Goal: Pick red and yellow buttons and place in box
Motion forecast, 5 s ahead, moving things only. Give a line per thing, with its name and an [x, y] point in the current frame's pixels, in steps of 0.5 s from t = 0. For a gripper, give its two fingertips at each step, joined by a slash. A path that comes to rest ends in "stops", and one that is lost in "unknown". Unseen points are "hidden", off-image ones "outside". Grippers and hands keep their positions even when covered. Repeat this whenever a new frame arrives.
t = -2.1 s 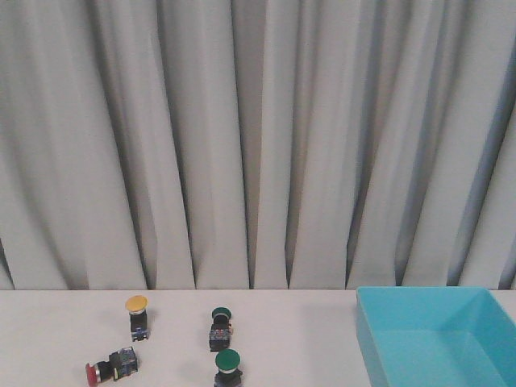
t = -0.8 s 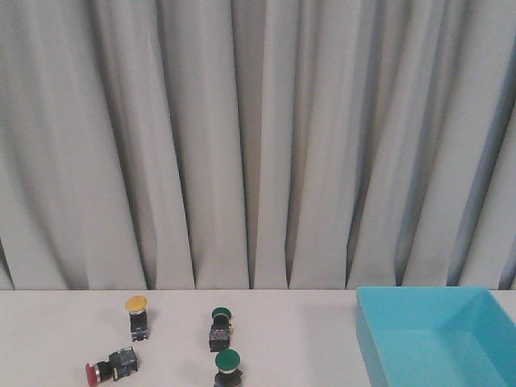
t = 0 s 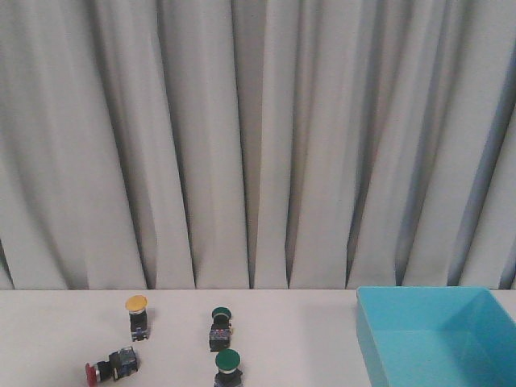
red mushroom push button: hidden hidden hidden hidden hidden hidden hidden hidden [148, 351] [241, 321] [264, 322]
robot's left gripper: outside outside/[32, 256] [47, 313]/[87, 317] [60, 336]/[98, 340] [84, 373]/[118, 380] [87, 385]/outside outside outside [137, 318]/[155, 319] [238, 304]/[250, 306] [272, 303]/[283, 302]
robot's right gripper: outside [509, 247]/outside [450, 299]/[504, 292] [428, 320]/[476, 314] [426, 325]/[472, 319] [426, 322]/[472, 317] [425, 321]/[472, 315] [425, 321]/[471, 315] [381, 332]/[411, 299] [293, 366]/[312, 317] [275, 364]/[296, 315]

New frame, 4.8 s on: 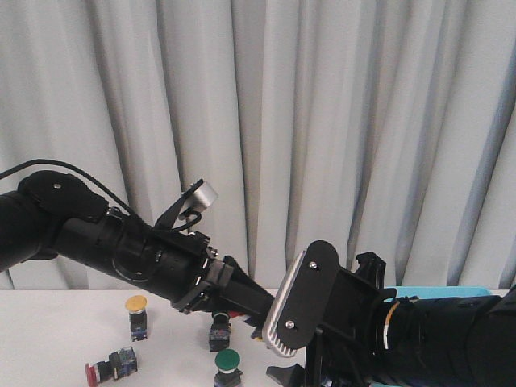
red mushroom push button: [258, 325] [271, 319] [270, 319] [271, 316] [291, 317] [324, 323] [396, 345] [431, 371] hidden [420, 379] [420, 379]
robot's left gripper: [260, 309]/[272, 310] [273, 302]/[284, 301] [273, 303]/[284, 301] [273, 300]/[284, 298] [264, 279]/[289, 274] [151, 277]/[174, 278] [112, 313]/[112, 313] [111, 317]/[111, 317] [110, 322]/[110, 322] [109, 319]/[121, 322] [120, 345]/[153, 351]
robot's right gripper: [276, 367]/[297, 317] [275, 356]/[294, 314] [277, 347]/[291, 317] [277, 345]/[291, 316] [275, 360]/[288, 330] [337, 326]/[355, 308] [447, 322]/[471, 317] outside outside [419, 344]/[449, 341] [435, 288]/[469, 284]

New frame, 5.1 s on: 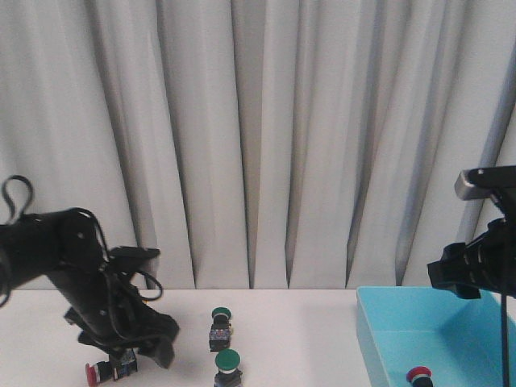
yellow mushroom push button: hidden hidden hidden hidden [240, 316] [276, 265] [291, 266] [303, 271] [314, 276] stops
robot's left gripper: [134, 355]/[167, 362] outside outside outside [221, 323]/[237, 328] [261, 249]/[274, 255] [295, 264]/[310, 266] [303, 268]/[319, 270] [307, 265]/[323, 265] [308, 260]/[324, 261] [314, 249]/[345, 247]
robot's right gripper: [435, 277]/[468, 273] [447, 252]/[482, 246] [446, 251]/[481, 245] [444, 250]/[478, 244] [359, 293]/[378, 258] [333, 298]/[349, 257] [314, 297]/[327, 255] [316, 296]/[327, 258] [318, 301]/[326, 268] [317, 302]/[326, 269] [319, 309]/[327, 276]

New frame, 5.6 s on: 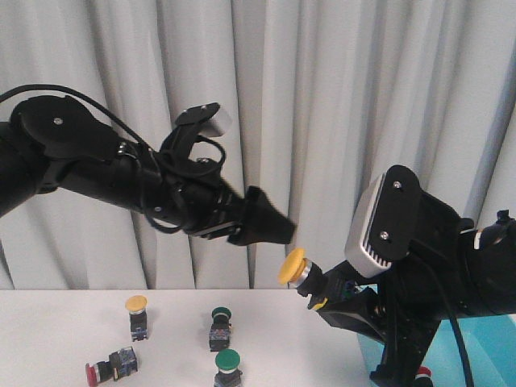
yellow mushroom push button: [318, 281] [372, 248] [446, 271] [461, 346] [461, 375] [462, 380] stops
robot's left gripper: [257, 225]/[288, 233] [147, 257]/[152, 260] [134, 261]/[134, 261] [127, 301]/[127, 301] [127, 301]/[127, 301] [130, 296]/[130, 296] [128, 262]/[128, 262] [4, 129]/[4, 129] outside outside outside
robot's right gripper: [326, 310]/[337, 280] [367, 261]/[388, 244] [458, 299]/[482, 293] [454, 369]/[475, 365] outside [462, 297]/[493, 297] outside outside stops

